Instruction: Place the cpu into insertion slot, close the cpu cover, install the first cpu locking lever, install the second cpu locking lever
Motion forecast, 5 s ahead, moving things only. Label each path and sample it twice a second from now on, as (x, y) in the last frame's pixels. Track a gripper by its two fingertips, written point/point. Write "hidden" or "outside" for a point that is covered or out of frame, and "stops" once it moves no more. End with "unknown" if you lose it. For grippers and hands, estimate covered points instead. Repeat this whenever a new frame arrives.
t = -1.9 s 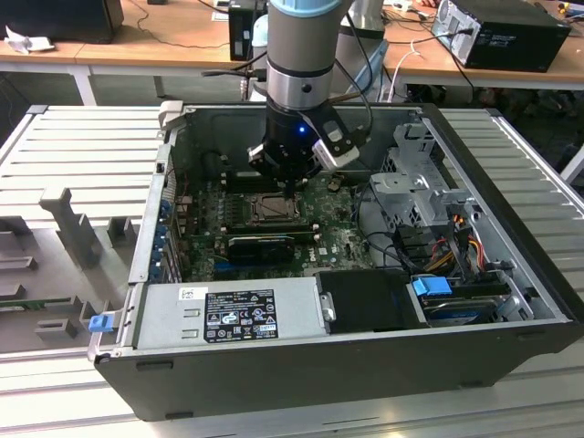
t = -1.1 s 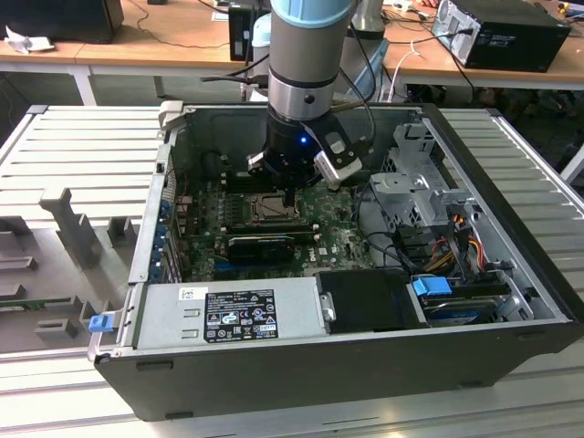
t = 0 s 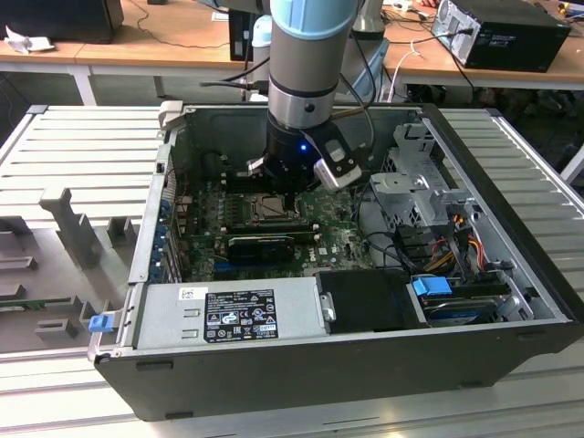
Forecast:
gripper: (287, 208)/(287, 208) (287, 206)/(287, 206) (287, 206)/(287, 206) (286, 208)/(286, 208) (286, 210)/(286, 210) (286, 210)/(286, 210) (286, 210)/(285, 210) (284, 211)/(284, 211) (274, 214)/(274, 214) (265, 218)/(265, 218) (261, 219)/(260, 219)

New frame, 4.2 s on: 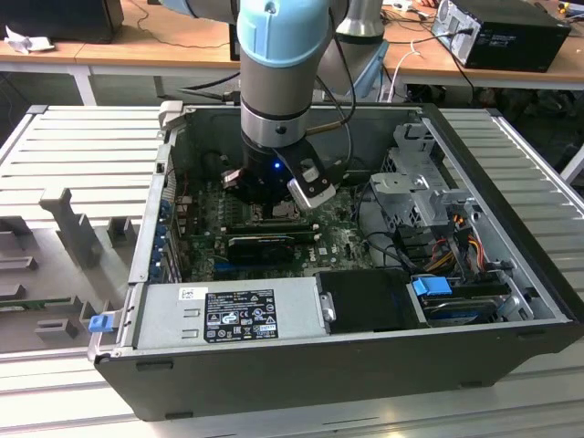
gripper: (267, 215)/(267, 215) (264, 220)/(263, 220) (260, 219)/(259, 219) (255, 221)/(255, 221) (255, 222)/(255, 222) (252, 222)/(252, 222) (252, 223)/(251, 223) stops

